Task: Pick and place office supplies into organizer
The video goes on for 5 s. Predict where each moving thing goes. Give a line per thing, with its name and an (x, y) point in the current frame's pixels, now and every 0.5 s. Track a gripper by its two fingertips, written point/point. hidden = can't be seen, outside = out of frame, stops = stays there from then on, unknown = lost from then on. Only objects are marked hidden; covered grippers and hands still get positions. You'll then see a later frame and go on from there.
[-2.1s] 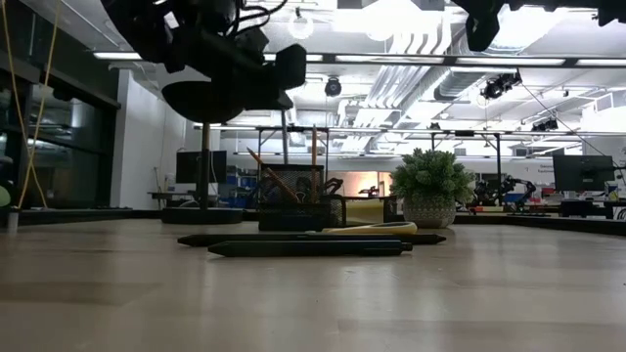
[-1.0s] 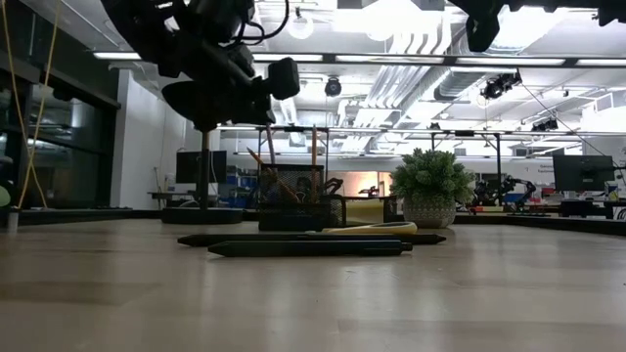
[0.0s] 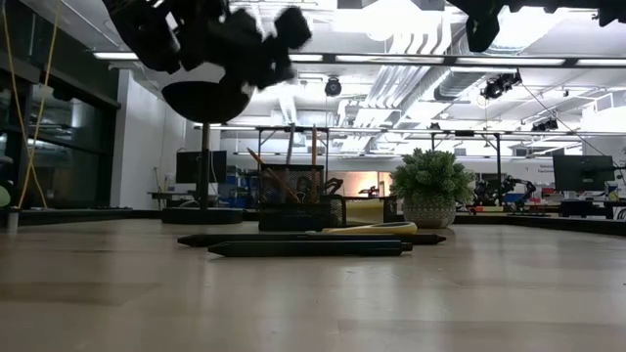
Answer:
gray pencil: (288, 164) (311, 175) stops
yellow-handled scissors: (342, 231) (342, 231) (342, 231) (342, 231) (342, 231) (342, 231) (342, 221) (340, 208) (335, 142) (331, 111) (325, 144)
robot's left gripper: (292, 65)/(296, 62) (318, 9)/(321, 3) (324, 12)/(327, 2) (254, 65)/(258, 54) (236, 126)/(239, 121) (228, 135)/(230, 132) (223, 140)/(225, 137) stops
robot's right gripper: outside outside (462, 4)/(448, 28) (445, 105)/(433, 122) (385, 171)/(381, 178) (386, 222)/(382, 223) (389, 233)/(388, 233) (390, 216)/(389, 216) (370, 138)/(369, 138) (351, 88)/(351, 87) (347, 114)/(346, 113)

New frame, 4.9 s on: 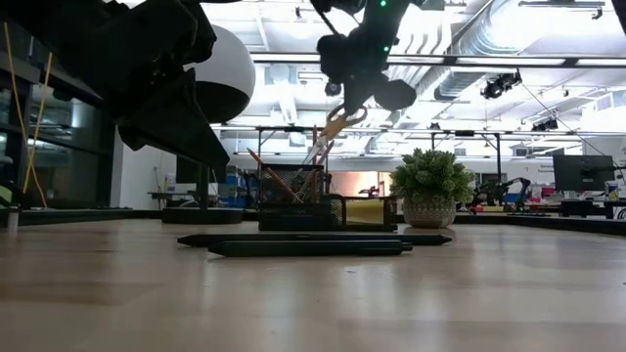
yellow-handled scissors: (328, 142) (315, 154) (306, 167) (312, 171) stops
robot's left gripper: (221, 142)/(224, 140) (221, 143)/(223, 140) (220, 144)/(222, 142) (220, 144)/(223, 141) (220, 144)/(222, 141) (244, 117)/(246, 113) (280, 83)/(283, 75) (282, 88)/(285, 79) (178, 112)/(177, 101) (164, 113)/(162, 101) (166, 113)/(165, 101)
robot's right gripper: (351, 112)/(350, 110) (332, 125)/(331, 123) (331, 128)/(326, 121) (329, 94)/(326, 88) (374, 104)/(367, 104) (426, 158)/(418, 159) (480, 200)/(463, 200) (432, 156)/(411, 155) (390, 189)/(376, 192) (381, 221)/(369, 223) (404, 234)/(392, 236)

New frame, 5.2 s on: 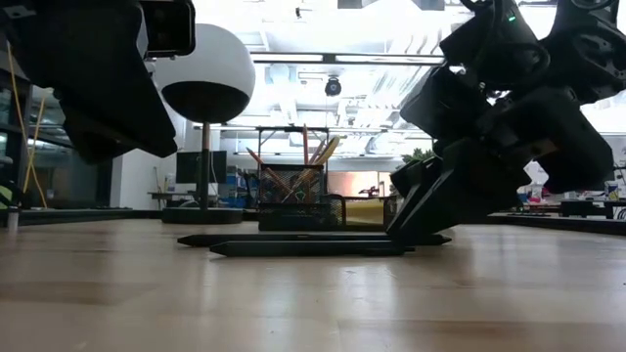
black pen: (312, 248) (311, 248) (297, 246) (303, 247) (305, 247) (305, 247) (304, 247) (302, 248) (303, 237) (316, 181) (327, 115)
robot's left gripper: (166, 113)/(165, 101) (167, 114)/(165, 102) (167, 114)/(165, 102) (166, 115)/(164, 104) (165, 116)/(164, 104) (171, 116)/(170, 105) (177, 116)/(176, 106) (177, 117)/(176, 107) (176, 115)/(174, 105) (173, 114)/(171, 103) (188, 114)/(188, 104)
robot's right gripper: (403, 233)/(390, 235) (410, 231)/(396, 234) (388, 229)/(377, 232) (390, 224)/(378, 227) (390, 229)/(380, 231) (396, 227)/(387, 230) (369, 242)/(362, 243) (385, 285)/(382, 283) (391, 269)/(389, 268) (378, 194)/(376, 194) (381, 122)/(381, 122)

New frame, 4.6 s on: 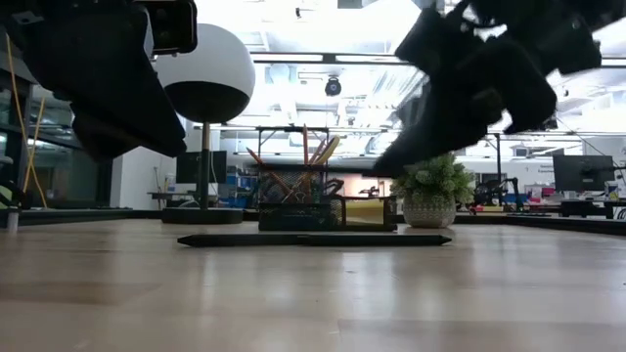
black pen: (319, 170) (329, 101) (325, 73) (305, 130) (297, 164) (292, 162) (292, 169) (293, 177) (293, 183) stops
robot's left gripper: (176, 114)/(175, 104) (190, 114)/(190, 104) (198, 114)/(198, 105) (198, 114)/(198, 105) (199, 114)/(199, 106) (203, 114)/(204, 106) (203, 115)/(204, 106) (205, 115)/(206, 107) (202, 114)/(202, 106) (197, 114)/(197, 105) (191, 114)/(190, 105)
robot's right gripper: (377, 174)/(376, 174) (367, 101)/(366, 101) (352, 63)/(351, 63) (334, 111)/(333, 111) (330, 136)/(330, 136) (321, 134)/(319, 133) (322, 119)/(319, 119) (353, 88)/(347, 95) (374, 102)/(367, 109) (364, 181)/(353, 184) (346, 225)/(338, 224)

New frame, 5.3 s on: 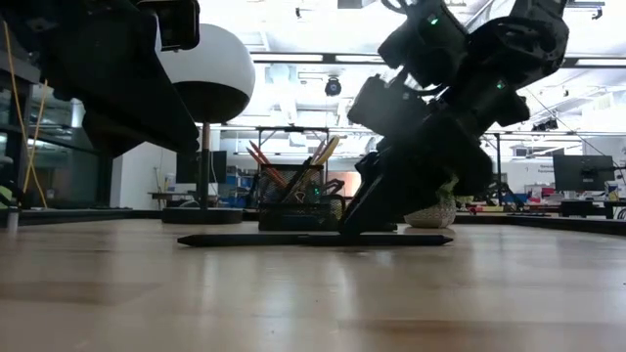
black pen: (375, 240) (375, 240) (375, 240) (375, 240) (378, 241) (381, 242) (385, 242) (386, 241) (385, 238) (373, 220) (346, 156)
robot's right gripper: (342, 230)/(336, 229) (340, 228)/(334, 227) (346, 233)/(339, 231) (342, 254)/(337, 252) (342, 252)/(342, 252) (345, 248)/(345, 248) (351, 253)/(345, 253) (357, 275)/(351, 270) (356, 290)/(354, 288) (337, 243)/(335, 242) (301, 145)/(300, 145)

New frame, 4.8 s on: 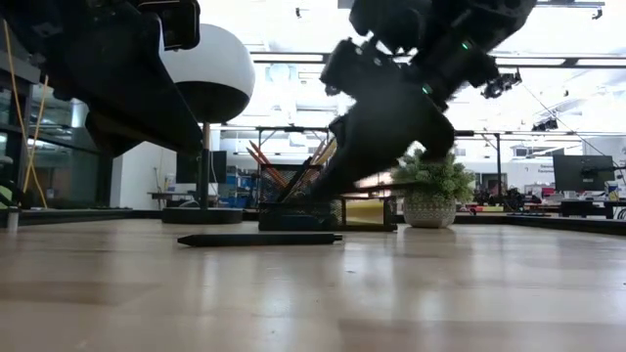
black pen: (356, 192) (331, 103) (321, 128) (312, 154) (302, 179) stops
robot's left gripper: (195, 117)/(195, 108) (201, 117)/(201, 109) (204, 117)/(205, 110) (206, 117)/(207, 109) (206, 118)/(207, 111) (205, 121)/(206, 114) (207, 121)/(208, 114) (203, 122)/(204, 115) (189, 124)/(190, 116) stops
robot's right gripper: (315, 196)/(313, 196) (296, 104)/(296, 103) (296, 119)/(295, 119) (300, 171)/(299, 171) (288, 170)/(285, 167) (288, 101)/(286, 101) (300, 68)/(298, 72) (323, 128)/(322, 128) (338, 174)/(338, 174) (344, 177)/(340, 177) (336, 220)/(322, 210)

